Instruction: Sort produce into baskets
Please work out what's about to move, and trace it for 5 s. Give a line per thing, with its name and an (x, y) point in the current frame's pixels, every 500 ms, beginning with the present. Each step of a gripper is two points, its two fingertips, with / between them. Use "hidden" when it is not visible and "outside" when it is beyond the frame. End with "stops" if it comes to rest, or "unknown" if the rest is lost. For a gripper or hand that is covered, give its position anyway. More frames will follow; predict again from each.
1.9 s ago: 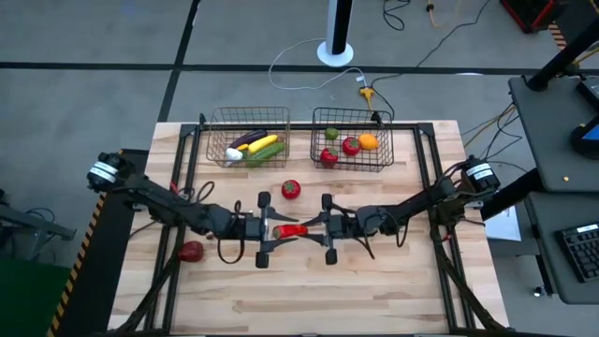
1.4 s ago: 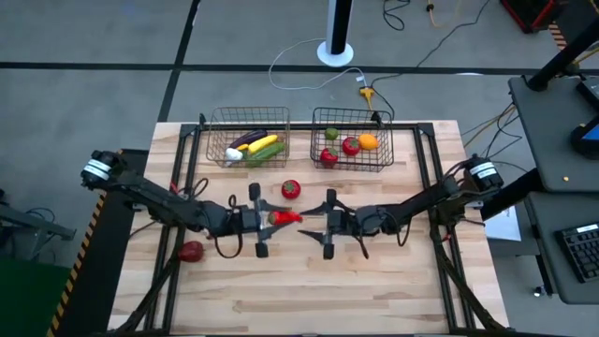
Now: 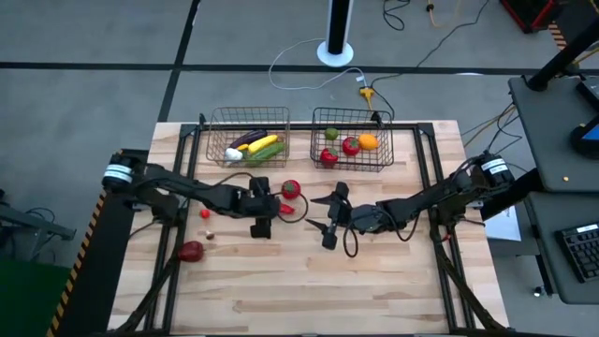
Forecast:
red chili pepper: (280, 207) (282, 206) (280, 203) (268, 194) (261, 162) (255, 137) (255, 138) hidden hidden hidden (244, 151)
robot's left gripper: (274, 198)/(275, 213) (274, 200)/(274, 214) (272, 203)/(272, 209) (264, 192)/(264, 199) (245, 140)/(246, 147) (248, 138)/(249, 144) (249, 137)/(250, 144) (246, 133)/(250, 143) (251, 162)/(255, 173) (238, 193)/(243, 204) (218, 209)/(226, 219)

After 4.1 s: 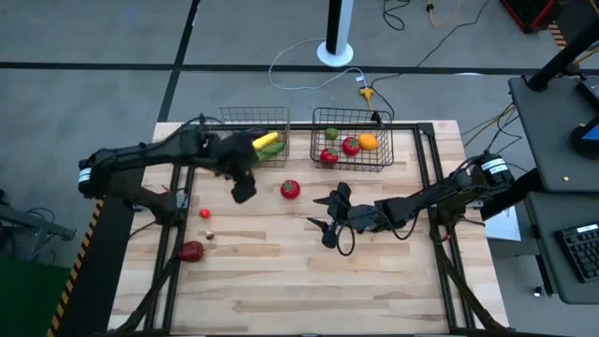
robot's left gripper: (250, 169)/(254, 180) (234, 198)/(241, 208) (215, 213)/(223, 222) (212, 227)/(220, 236) (208, 230)/(216, 239) (206, 233)/(214, 242) (209, 234)/(215, 242) (211, 236)/(215, 242) (212, 235)/(219, 246) (206, 248)/(212, 260) (212, 242)/(217, 255)

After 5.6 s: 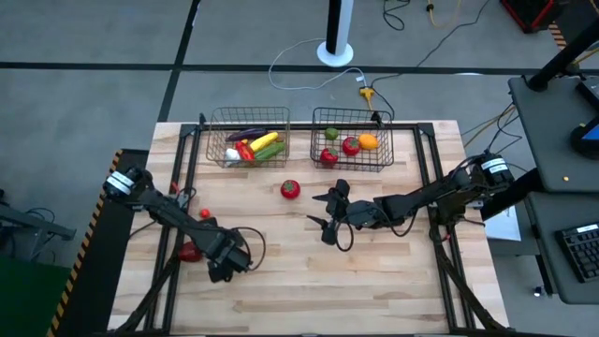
robot's left gripper: (211, 246)/(215, 259) (211, 248)/(215, 260) (211, 241)/(216, 254) (211, 241)/(215, 253) (212, 243)/(215, 251) (213, 244)/(215, 250) (239, 237)/(240, 243) (268, 203)/(269, 210) (256, 138)/(259, 144) (247, 126)/(251, 131) (249, 129)/(253, 134)

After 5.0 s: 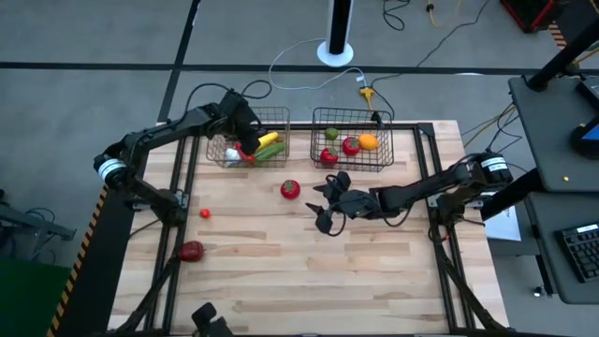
large red strawberry: (290, 189) (290, 189) (290, 189) (290, 189) (290, 189) (289, 189) (287, 190) (285, 191) (294, 179) (315, 165) (350, 152)
robot's left gripper: (249, 129)/(253, 134) (247, 130)/(252, 137) (254, 158)/(258, 166) (251, 169)/(255, 178) (250, 167)/(255, 176) (251, 167)/(256, 176) (253, 167)/(258, 176) (256, 169)/(261, 178) (258, 174)/(262, 183) (260, 183)/(264, 192) (261, 184)/(265, 193)
robot's right gripper: (306, 204)/(313, 189) (305, 201)/(314, 187) (301, 206)/(306, 189) (286, 202)/(292, 187) (284, 199)/(292, 180) (283, 199)/(292, 180) (285, 200)/(293, 182) (284, 200)/(291, 184) (285, 199)/(292, 182) (316, 160)/(327, 146) (357, 145)/(373, 137)

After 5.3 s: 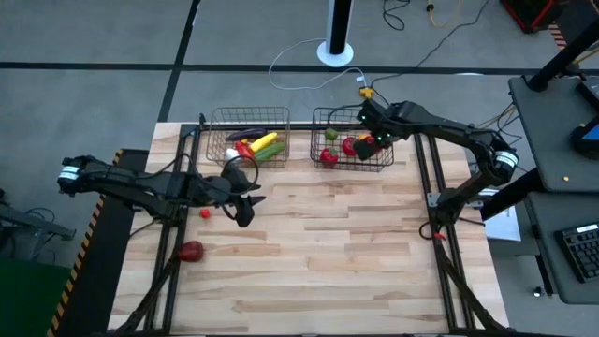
large red strawberry: (372, 145) (369, 154) (362, 156) stops
robot's left gripper: (261, 188)/(265, 197) (241, 219)/(245, 226) (222, 216)/(229, 222) (205, 214)/(213, 221) (203, 210)/(214, 219) (199, 211)/(211, 218) (199, 212)/(211, 219) (200, 212)/(211, 219) (206, 214)/(212, 218) (236, 198)/(241, 204) (262, 152)/(265, 159)
robot's right gripper: (366, 150)/(382, 141) (363, 152)/(379, 142) (360, 149)/(377, 138) (348, 149)/(363, 137) (346, 151)/(361, 138) (344, 155)/(358, 141) (343, 157)/(356, 142) (342, 159)/(356, 143) (342, 159)/(356, 143) (343, 159)/(356, 143) (340, 167)/(353, 151)

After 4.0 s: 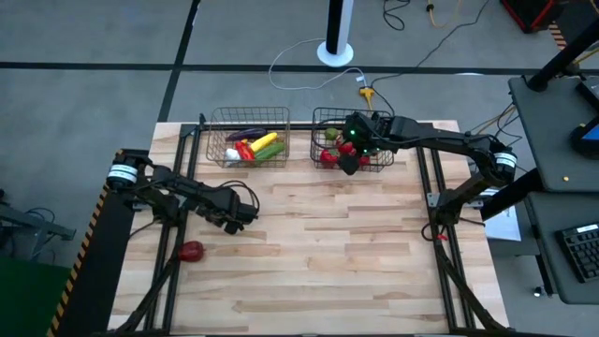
robot's left gripper: (206, 214)/(212, 218) (236, 198)/(241, 204) (262, 152)/(265, 159) (260, 128)/(265, 133) (258, 139)/(262, 143) (258, 132)/(263, 138) (256, 136)/(264, 144) (262, 168)/(269, 179) (231, 217)/(239, 228) (210, 239)/(214, 250) (197, 249)/(199, 257)
robot's right gripper: (342, 159)/(356, 143) (343, 159)/(356, 143) (340, 167)/(353, 151) (340, 174)/(352, 157) (339, 175)/(351, 158) (339, 175)/(351, 158) (339, 175)/(351, 158) (335, 174)/(346, 157) (331, 175)/(343, 158) stops

